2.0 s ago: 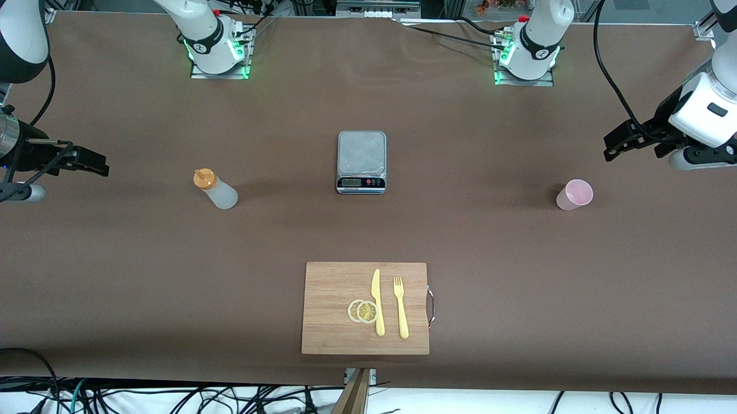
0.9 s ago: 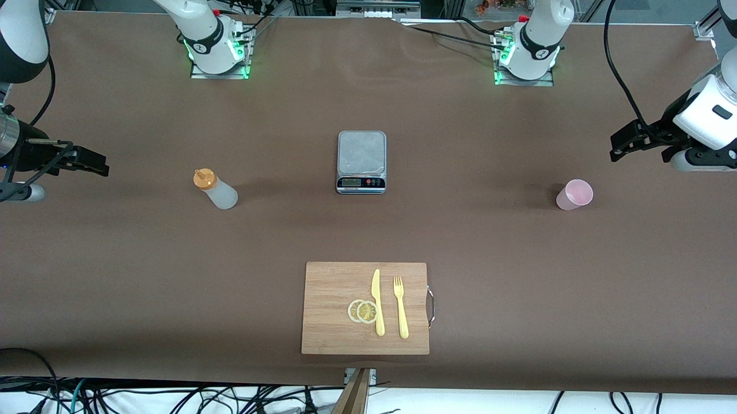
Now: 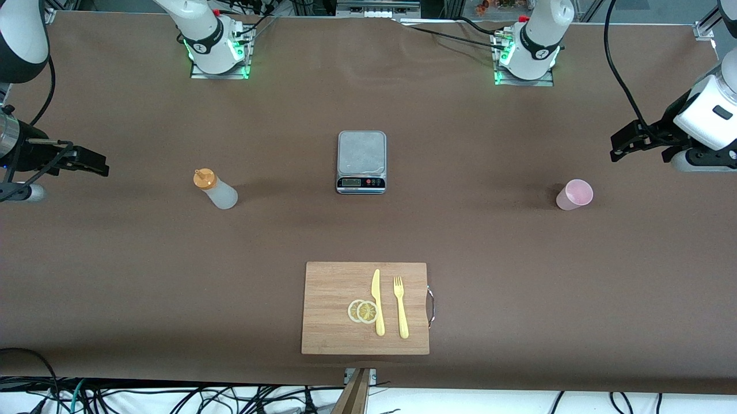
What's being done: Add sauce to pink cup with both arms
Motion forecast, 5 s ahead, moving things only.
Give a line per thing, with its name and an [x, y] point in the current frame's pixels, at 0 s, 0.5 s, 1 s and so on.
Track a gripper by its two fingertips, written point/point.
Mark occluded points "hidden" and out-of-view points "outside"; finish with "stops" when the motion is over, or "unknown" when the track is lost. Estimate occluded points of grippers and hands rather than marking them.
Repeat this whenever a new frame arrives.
robot's left gripper: [614, 157]/[661, 157] [614, 157]/[661, 157] [614, 157]/[661, 157] [615, 157]/[662, 157] [617, 158]/[664, 158] [616, 156]/[662, 156] [614, 157]/[659, 156] [607, 171]/[649, 169] [593, 186]/[630, 182] [595, 188]/[629, 186] [584, 190]/[614, 188]

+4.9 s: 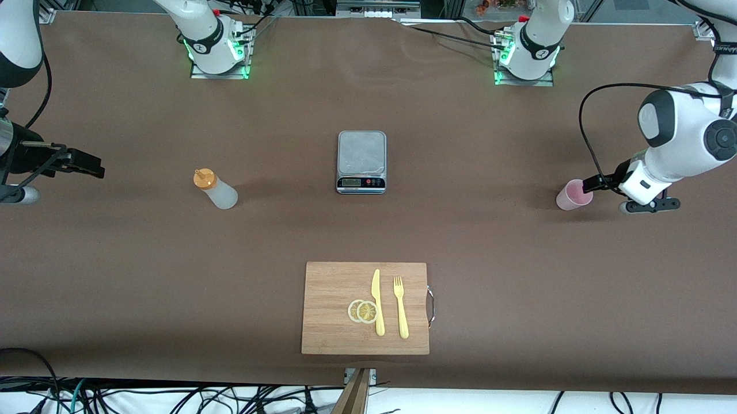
pink cup: [575, 194] [575, 194] [574, 194] [570, 194] [563, 193] [498, 182] [421, 152] [396, 148] [378, 147] [365, 146] [365, 146]
robot's left gripper: [585, 190]/[616, 188] [577, 191]/[606, 189] [572, 194]/[600, 191] [572, 194]/[585, 194] [572, 194]/[573, 194] [510, 185]/[512, 186] [430, 151]/[431, 151] [385, 132]/[386, 132] [373, 136]/[375, 136] [375, 144]/[376, 144] [369, 147]/[379, 147]

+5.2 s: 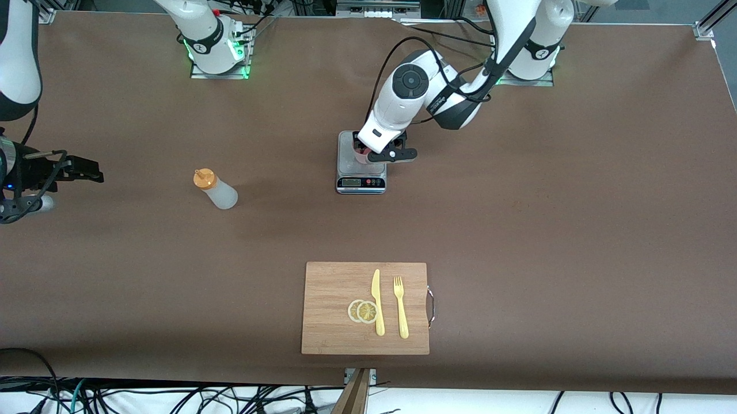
sauce bottle with orange cap: [217, 190] [217, 190] [217, 190] [217, 190] [217, 190] [217, 190] [217, 190] [220, 191] [222, 199] [217, 206] [222, 197]
robot's left gripper: [362, 149]/[382, 147] [389, 156]/[421, 151] [453, 151]/[490, 147] [568, 139]/[612, 141] [606, 143]/[652, 144] [604, 144]/[650, 145] [606, 147]/[652, 147] [610, 154]/[656, 153] [618, 157]/[663, 155] stops
robot's right gripper: [57, 187]/[99, 179] [72, 201]/[104, 176] [119, 215]/[130, 182] [163, 206]/[162, 173] [185, 197]/[180, 165] [202, 200]/[196, 170] [216, 204]/[211, 174] [232, 202]/[228, 178] [240, 199]/[238, 186] [234, 212]/[233, 203] [238, 204]/[237, 195]

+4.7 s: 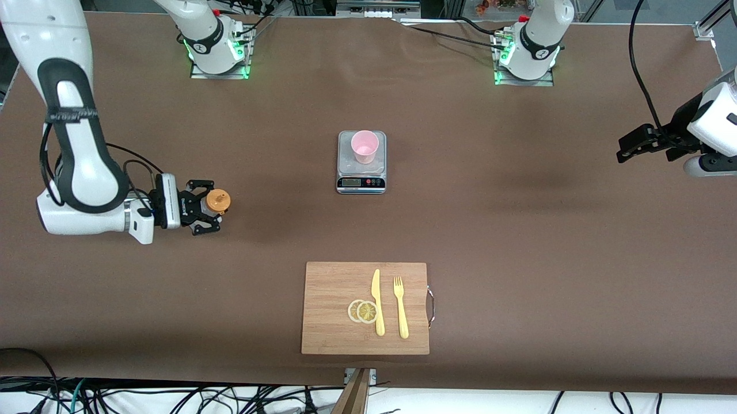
sauce bottle with orange cap: [214, 204] [229, 191] [260, 179] [282, 162] [304, 146] [315, 141] [316, 136] [317, 135] [317, 136] [317, 137] [314, 142]
robot's right gripper: [232, 210]/[230, 201] [243, 197]/[242, 188] [271, 183]/[271, 174] [293, 171]/[294, 162] [312, 158]/[312, 149] [318, 151]/[318, 143] [316, 147]/[315, 138] [318, 145]/[317, 136] [316, 145]/[315, 137] stops

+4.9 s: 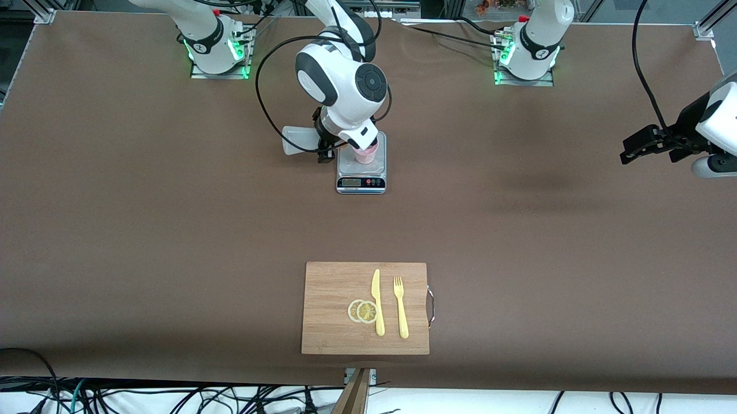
sauce bottle with orange cap: [316, 139] [311, 149] [284, 168] [259, 187] [236, 194] [215, 197] [199, 193] [195, 186] [199, 183] [204, 183] [206, 183]
robot's right gripper: [315, 149]/[314, 141] [312, 157]/[311, 148] [293, 174]/[291, 165] [267, 197]/[265, 188] [242, 212]/[240, 203] [229, 209]/[227, 201] [217, 194]/[215, 186] [213, 184]/[211, 176] [216, 179]/[214, 171] [219, 178]/[217, 171] [218, 185]/[214, 167]

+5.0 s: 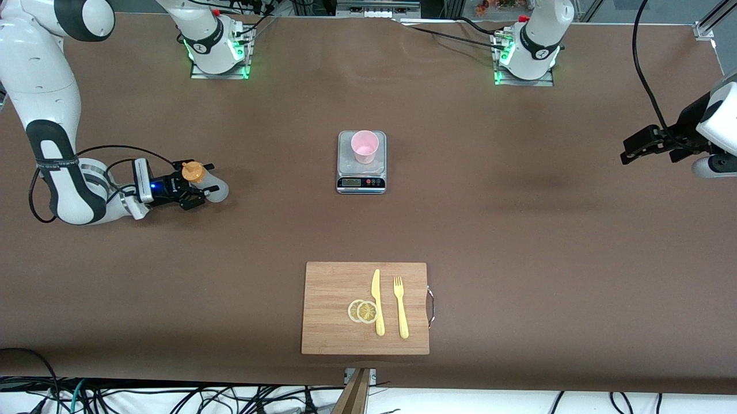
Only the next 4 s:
robot's right gripper: [218, 185]/[214, 166] [206, 192]/[202, 165] [171, 197]/[169, 168] [137, 214]/[133, 180] [148, 229]/[144, 194] [146, 220]/[153, 188] [119, 195]/[144, 171] [114, 173]/[152, 162] [84, 184]/[128, 175]

